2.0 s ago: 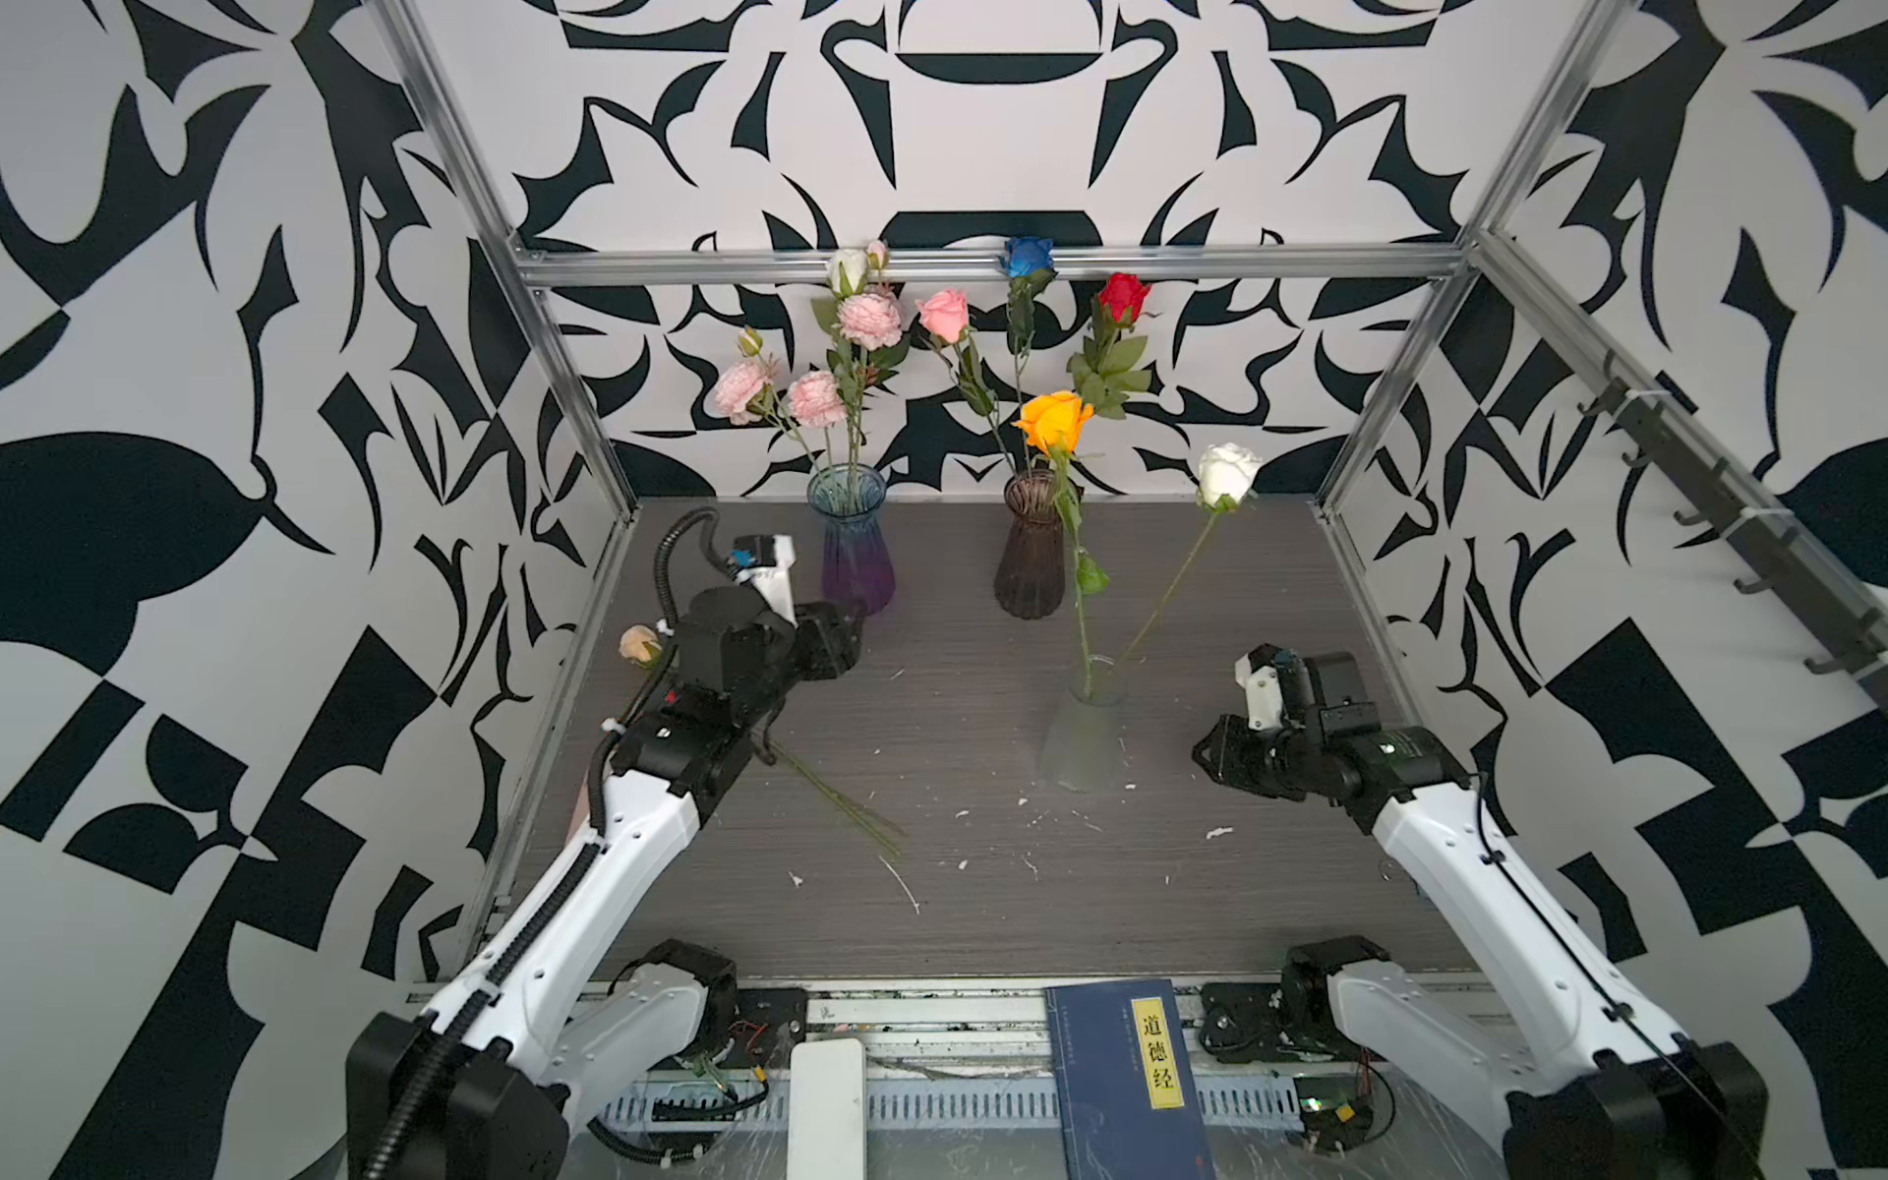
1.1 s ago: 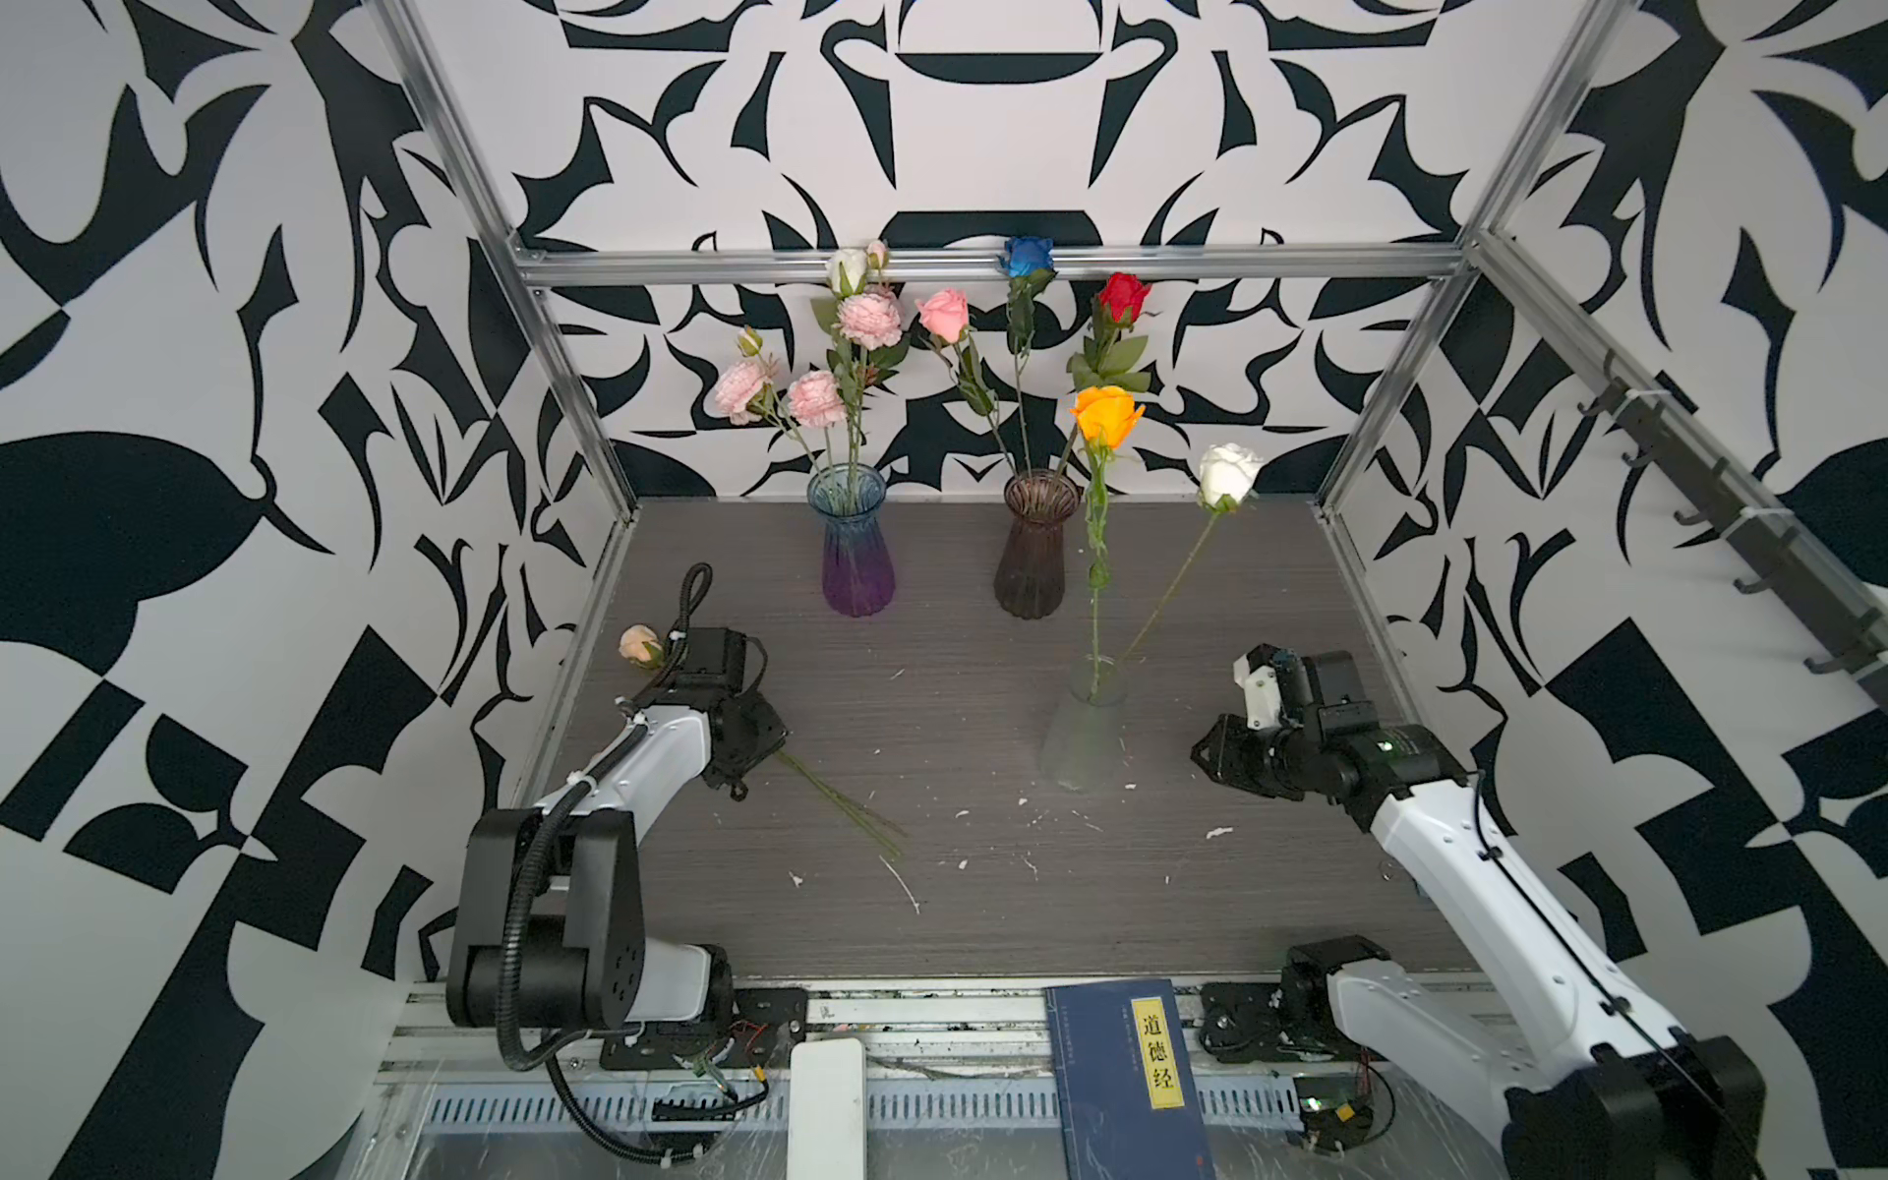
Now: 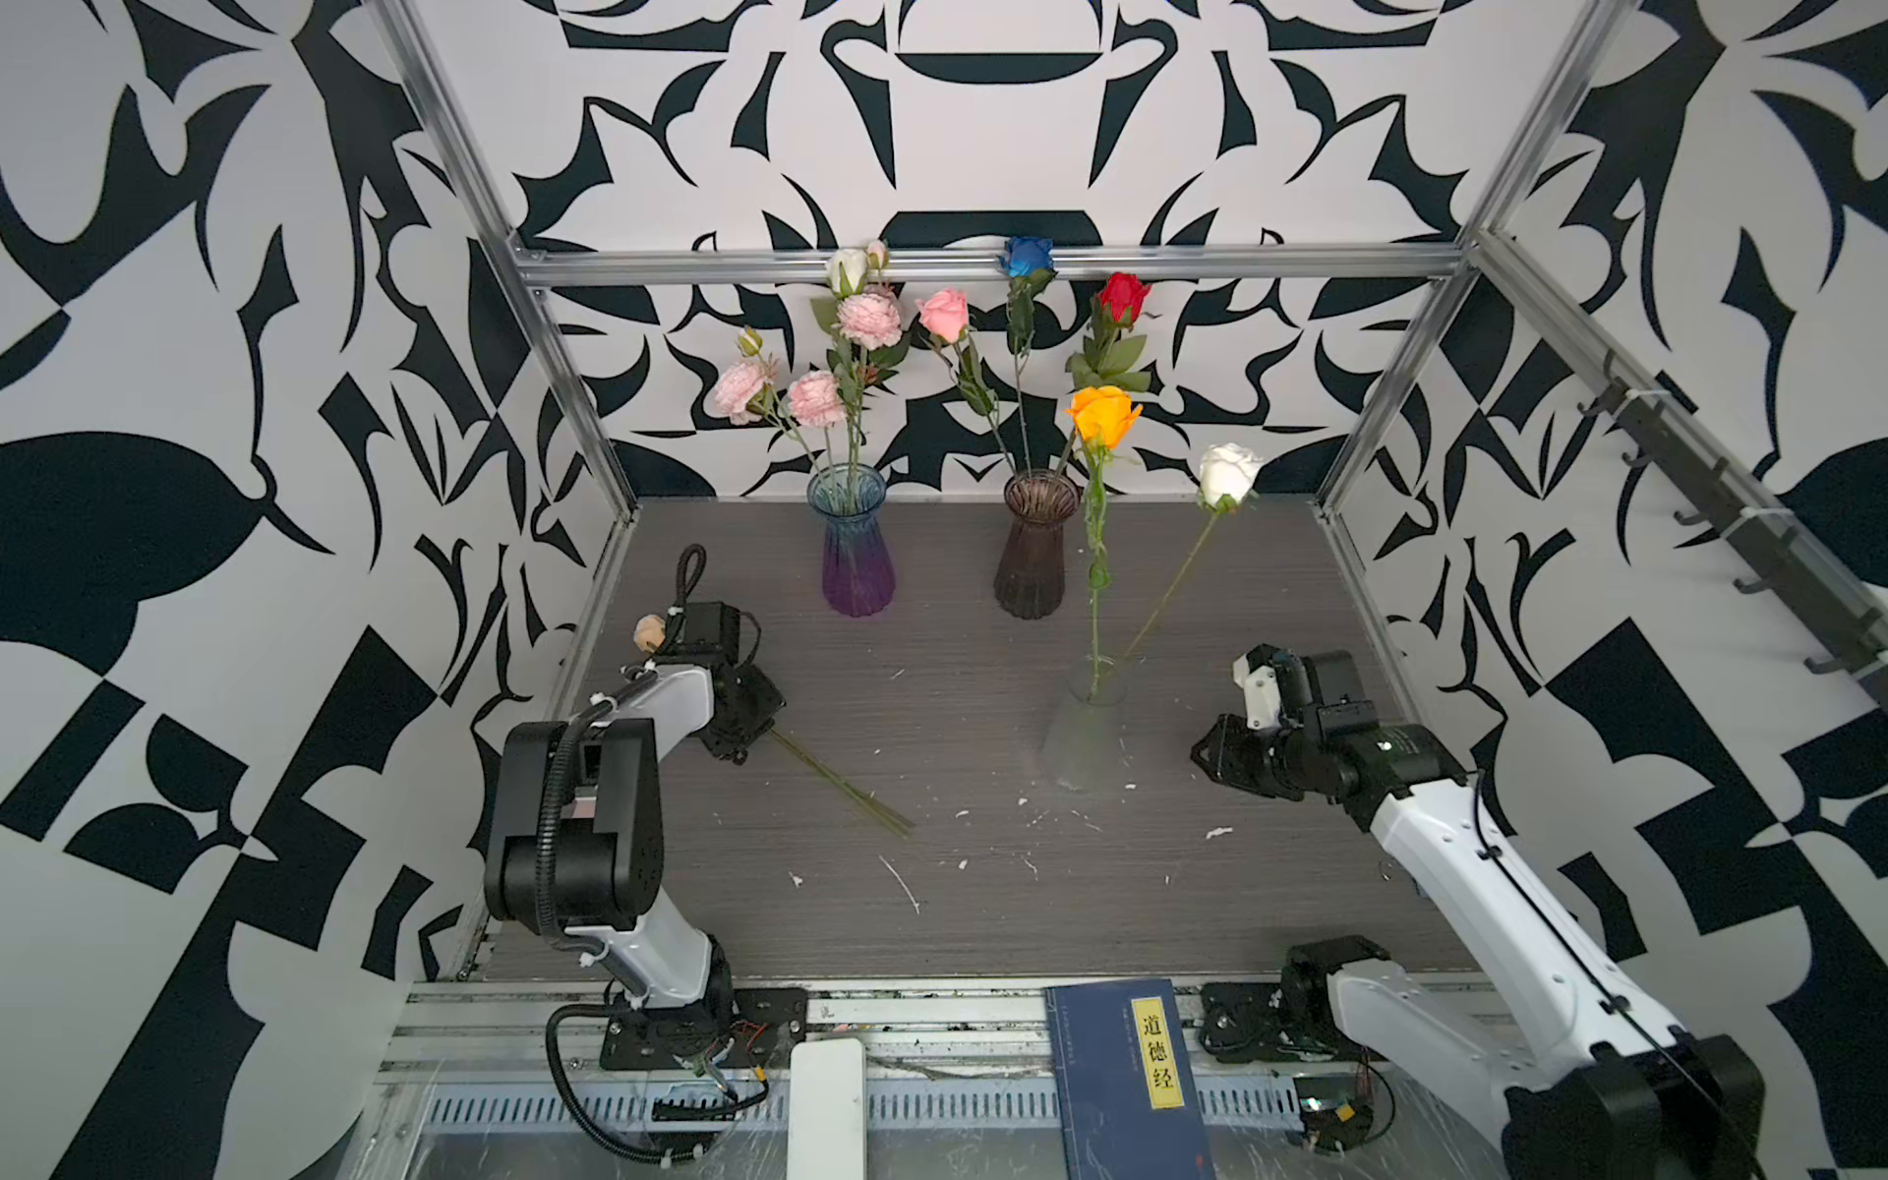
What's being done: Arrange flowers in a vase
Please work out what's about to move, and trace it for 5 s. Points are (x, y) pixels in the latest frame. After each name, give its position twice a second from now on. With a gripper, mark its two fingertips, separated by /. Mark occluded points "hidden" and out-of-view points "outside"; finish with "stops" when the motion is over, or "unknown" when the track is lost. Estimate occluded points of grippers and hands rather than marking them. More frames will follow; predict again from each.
bright red rose: (758, 729) (758, 729) (758, 729) (758, 729) (752, 737) (708, 645) (764, 479) (1021, 398) (1083, 431) (1130, 510) (1138, 571)
robot's left gripper: (762, 723)/(763, 722) (747, 685)/(747, 684) (752, 713)/(767, 700) (758, 723)/(766, 716) (753, 703)/(754, 702) (735, 656)/(736, 655) (747, 487)/(748, 487) (1042, 438)/(1043, 439) (1106, 473)/(1106, 474) (1139, 546)/(1140, 547) (1109, 557)/(1156, 593)

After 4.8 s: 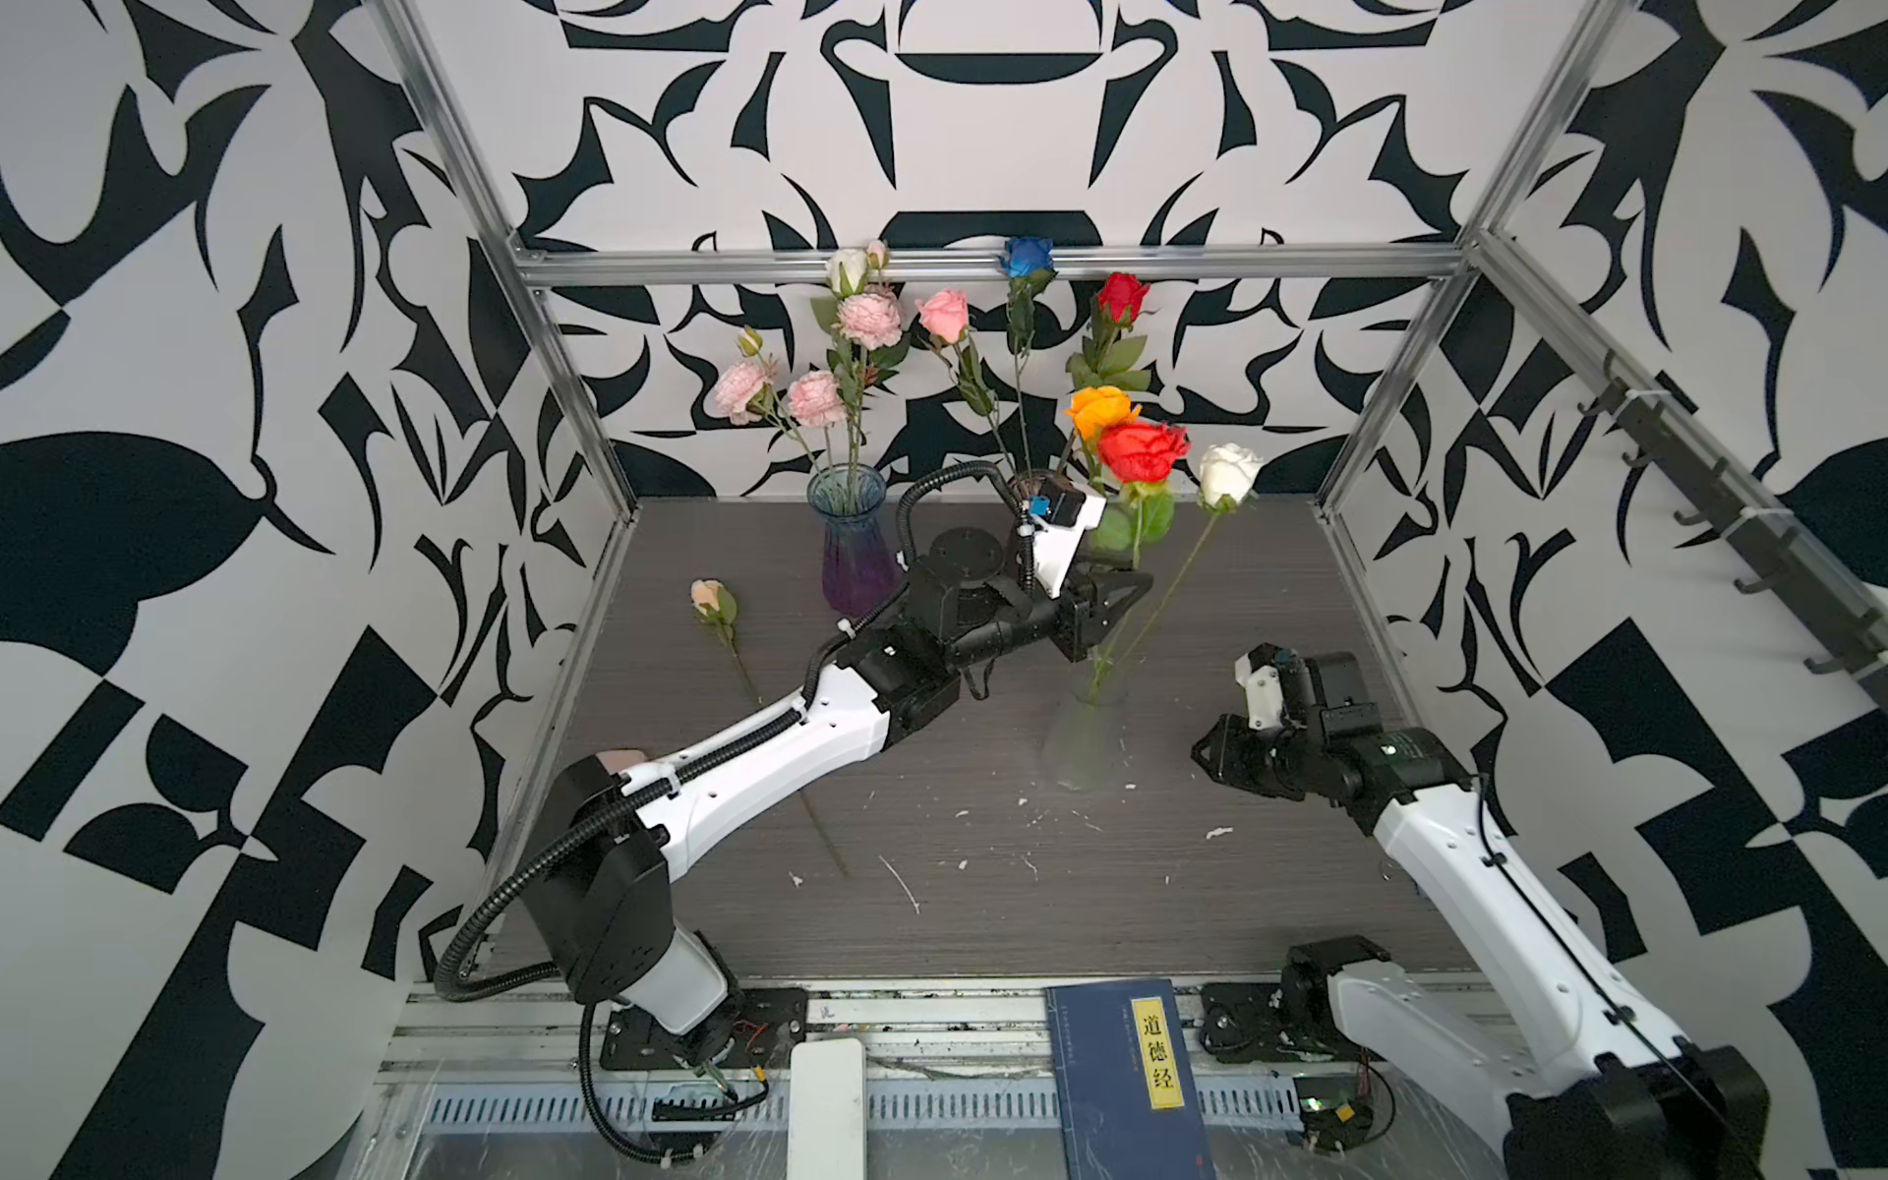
bright red rose: (1130, 546) (1151, 608) stops
peach rose: (761, 702) (761, 702) (761, 702) (761, 702) (762, 701) (763, 700) (752, 683) (704, 589) (742, 509) (1117, 485) (1204, 440)
robot's left gripper: (1130, 563)/(1148, 578) (1064, 557)/(1118, 593) (815, 652)/(846, 639) (768, 725)/(794, 710) (729, 708)/(751, 697) (741, 693)/(759, 683) (746, 685)/(765, 674) (748, 677)/(749, 677) (751, 499)/(751, 499) (1146, 480)/(1147, 480) (1196, 500)/(1197, 500)

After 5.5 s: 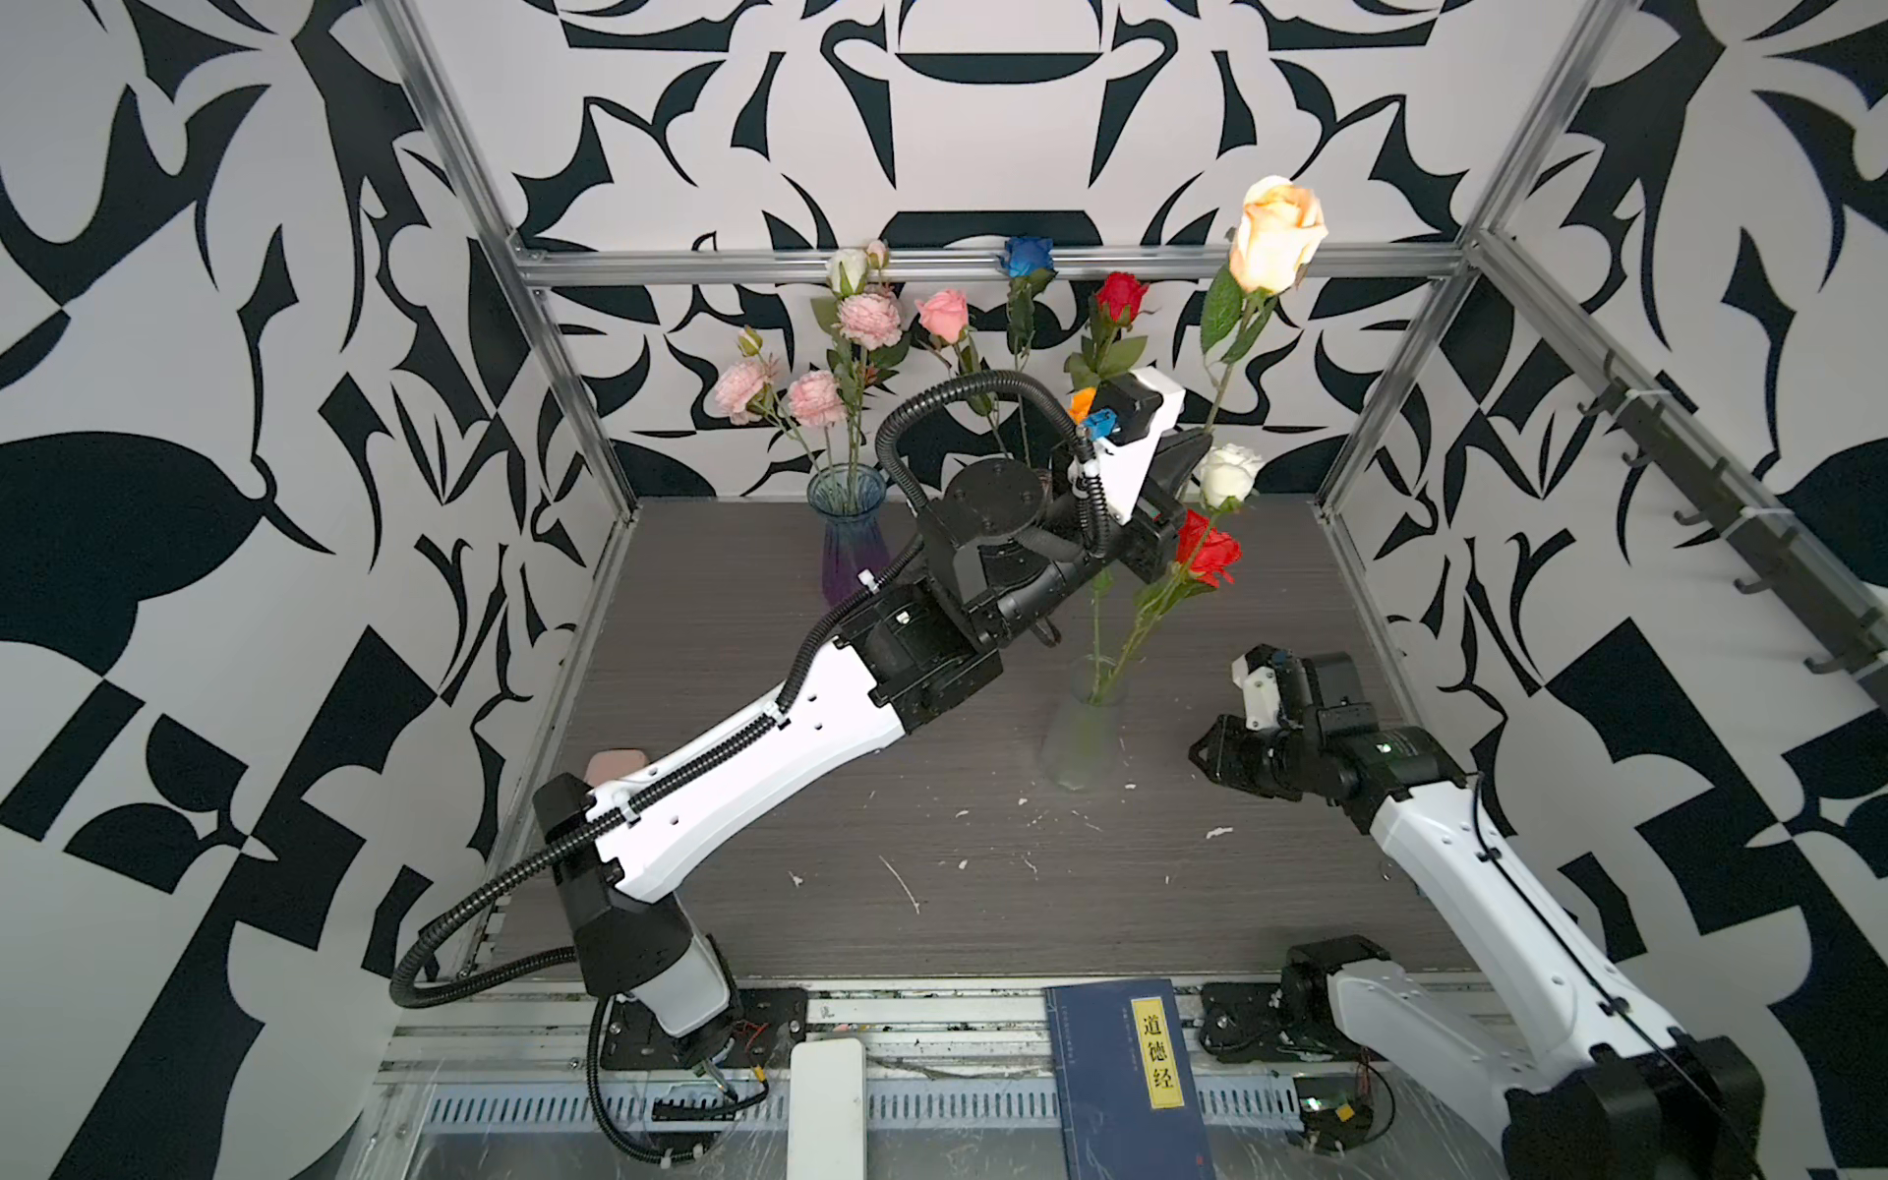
peach rose: (1218, 389) (1178, 474) (1128, 546) (1113, 556) stops
robot's left gripper: (1202, 437)/(1203, 438) (1165, 505)/(1165, 505) (1094, 487)/(1167, 527) (1111, 492)/(1177, 534) (1047, 474)/(1090, 492) (1053, 456)/(1079, 464) (1174, 512)/(1198, 524) (1125, 511)/(1159, 534) (1024, 609)/(1063, 642) (950, 645)/(993, 688) (909, 660)/(956, 704)
robot's right gripper: (1191, 753)/(1207, 758) (1191, 753)/(1207, 758) (1191, 753)/(1207, 758) (1193, 757)/(1209, 762) (1197, 753)/(1213, 758) (1197, 753)/(1214, 758) (1199, 754)/(1215, 759) (1200, 725)/(1216, 733) (1133, 712)/(1147, 727) (1106, 691)/(1121, 709) (1121, 696)/(1135, 714)

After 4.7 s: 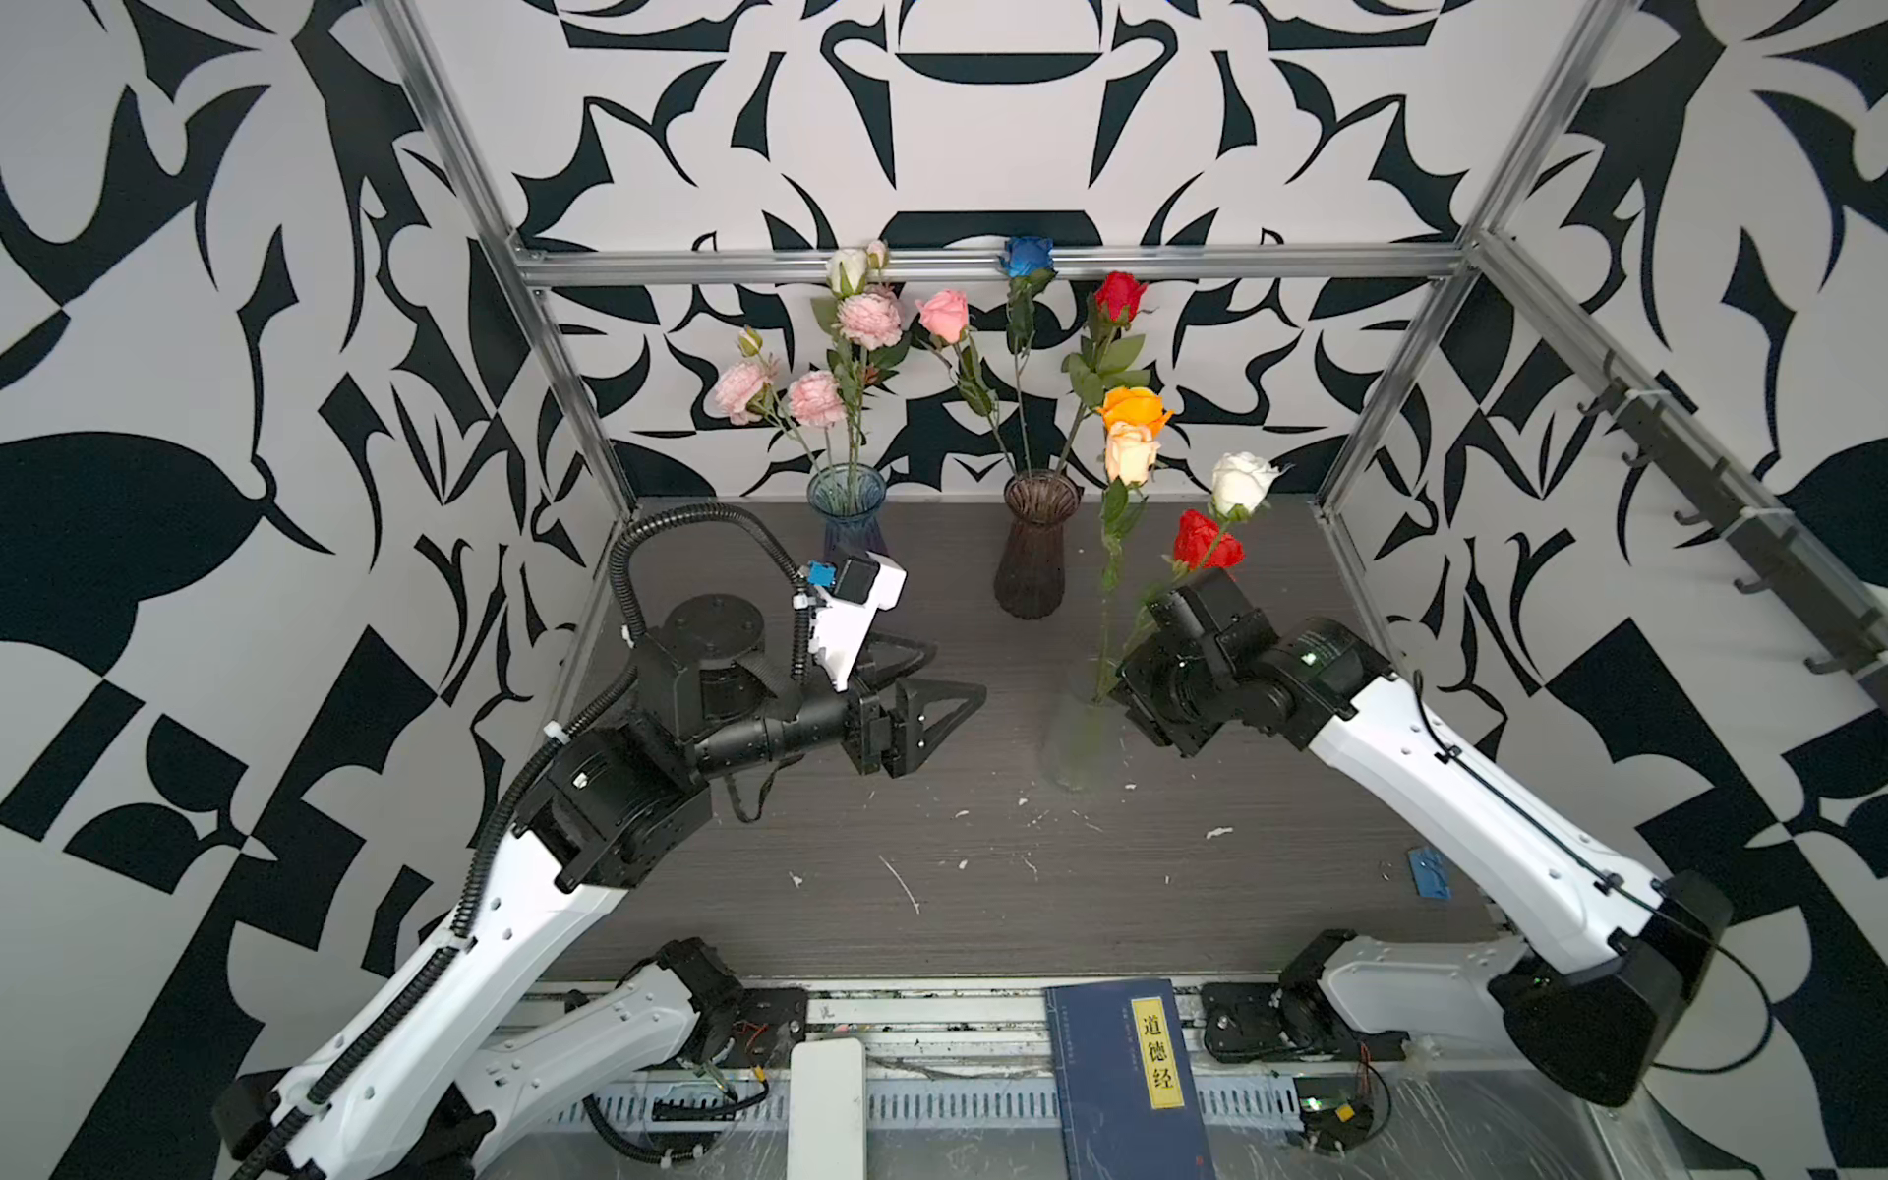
bright red rose: (1162, 611) (1162, 611) (1157, 610) (1152, 608) (1233, 608) (1254, 484) (1215, 475) (1215, 475) (1239, 469) (1283, 471) (1304, 478)
peach rose: (1115, 558) (1115, 558) (1114, 560) (1125, 566) (1204, 549) (1230, 434) (1201, 448) (1215, 445) (1227, 439) (1269, 430) (1286, 431)
clear glass vase: (1086, 729) (1086, 729) (1083, 729) (1083, 727) (1127, 705) (1186, 596) (1195, 602) (1195, 596) (1205, 587) (1220, 585) (1227, 587)
yellow-orange rose: (1115, 537) (1115, 537) (1111, 538) (1124, 544) (1274, 552) (1280, 422) (1201, 431) (1212, 425) (1228, 416) (1288, 418) (1313, 422)
white rose: (1186, 575) (1186, 575) (1186, 578) (1201, 587) (1263, 584) (1289, 451) (1283, 460) (1257, 445) (1289, 446) (1326, 453) (1345, 460)
robot's left gripper: (938, 649)/(983, 692) (889, 676)/(939, 717) (822, 731)/(873, 759) (806, 746)/(857, 771) (799, 762)/(848, 785) (791, 784)/(839, 804) stops
robot's right gripper: (1115, 694)/(1129, 713) (1112, 696)/(1127, 714) (1104, 702)/(1117, 717) (1116, 707)/(1121, 713) (1175, 678)/(1178, 682) (1226, 555)/(1230, 558) (1232, 561)/(1237, 564) (1241, 559)/(1245, 562) (1247, 552)/(1250, 555) (1265, 552)/(1267, 555) (1267, 547)/(1273, 554)

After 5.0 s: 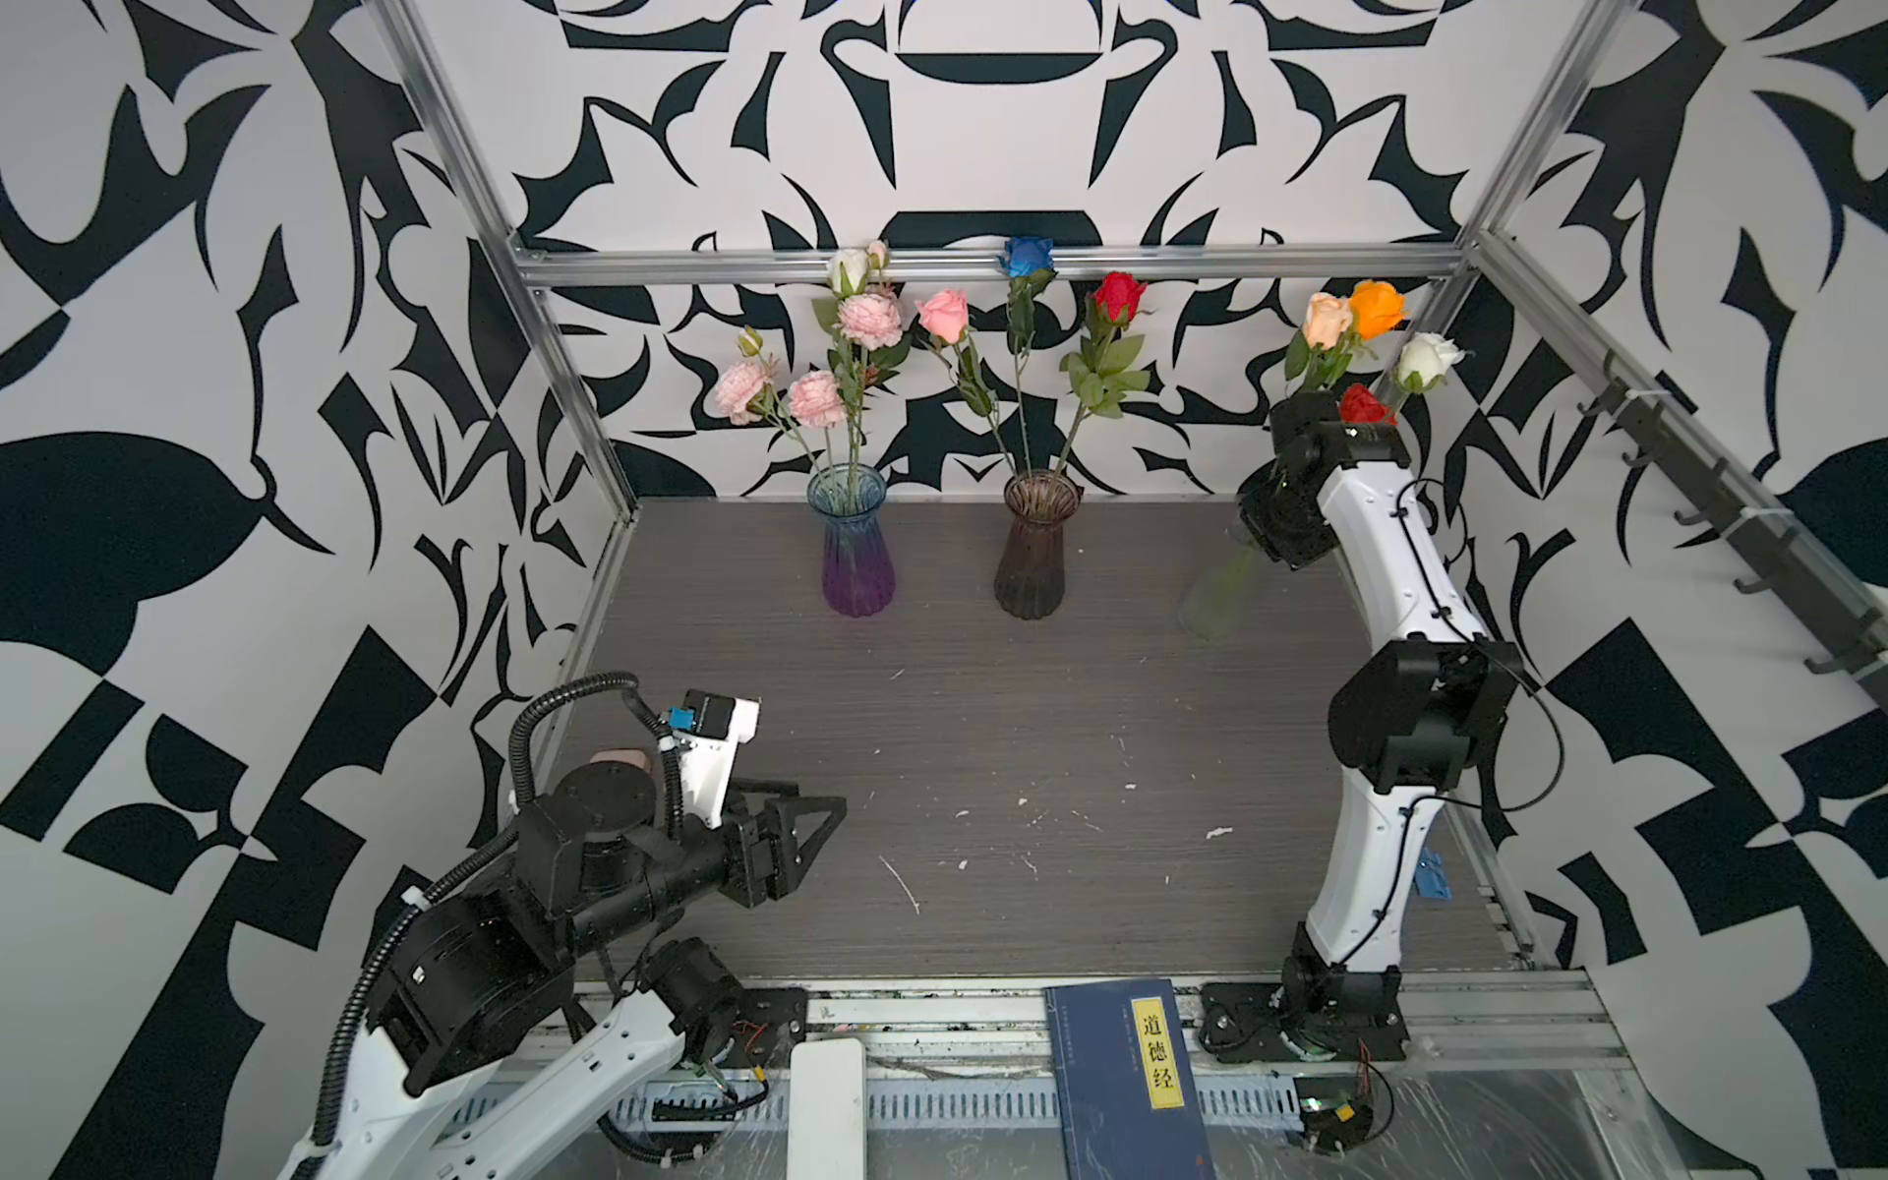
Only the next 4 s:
robot's left gripper: (800, 789)/(846, 805) (801, 789)/(847, 804) (812, 774)/(864, 792) (839, 723)/(907, 743) (764, 685)/(850, 691) (711, 665)/(795, 671) (714, 684)/(788, 685) (710, 663)/(782, 659) (713, 665)/(785, 662)
robot's right gripper: (1267, 548)/(1273, 554) (1243, 521)/(1290, 576) (1254, 527)/(1307, 584) (1253, 652)/(1325, 692) (1256, 717)/(1338, 730) (1206, 714)/(1280, 718) (1175, 693)/(1248, 686) (1214, 656)/(1288, 663) (1194, 677)/(1265, 677)

